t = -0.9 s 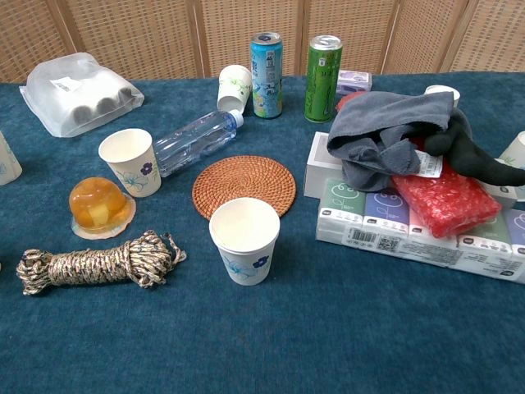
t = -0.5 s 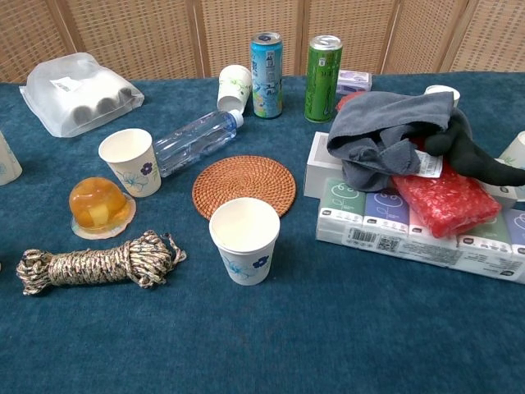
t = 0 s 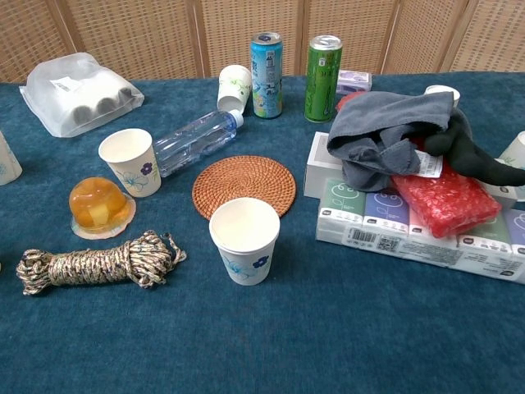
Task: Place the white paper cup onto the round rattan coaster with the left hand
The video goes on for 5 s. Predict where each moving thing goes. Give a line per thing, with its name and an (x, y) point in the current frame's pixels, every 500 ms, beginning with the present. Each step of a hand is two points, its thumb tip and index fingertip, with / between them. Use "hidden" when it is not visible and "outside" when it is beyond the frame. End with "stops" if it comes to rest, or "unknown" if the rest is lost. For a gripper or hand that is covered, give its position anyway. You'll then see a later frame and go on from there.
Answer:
white paper cup with green fern print: hidden hidden hidden hidden hidden (2, 197) (71, 110) (157, 111) (209, 146) (228, 159) (231, 162)
left robot hand: outside outside outside outside outside outside (90, 108)/(122, 41) (158, 125)/(186, 72) (212, 157)/(235, 113) (232, 170)/(251, 129) (237, 175)/(260, 117)

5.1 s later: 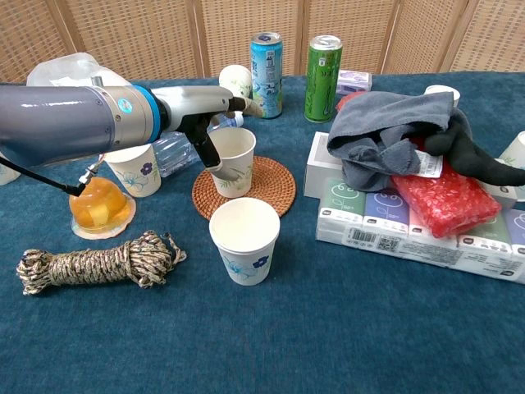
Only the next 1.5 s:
left robot hand: (238, 176)/(262, 113) (197, 106)/(225, 34) (72, 47)/(103, 0) outside

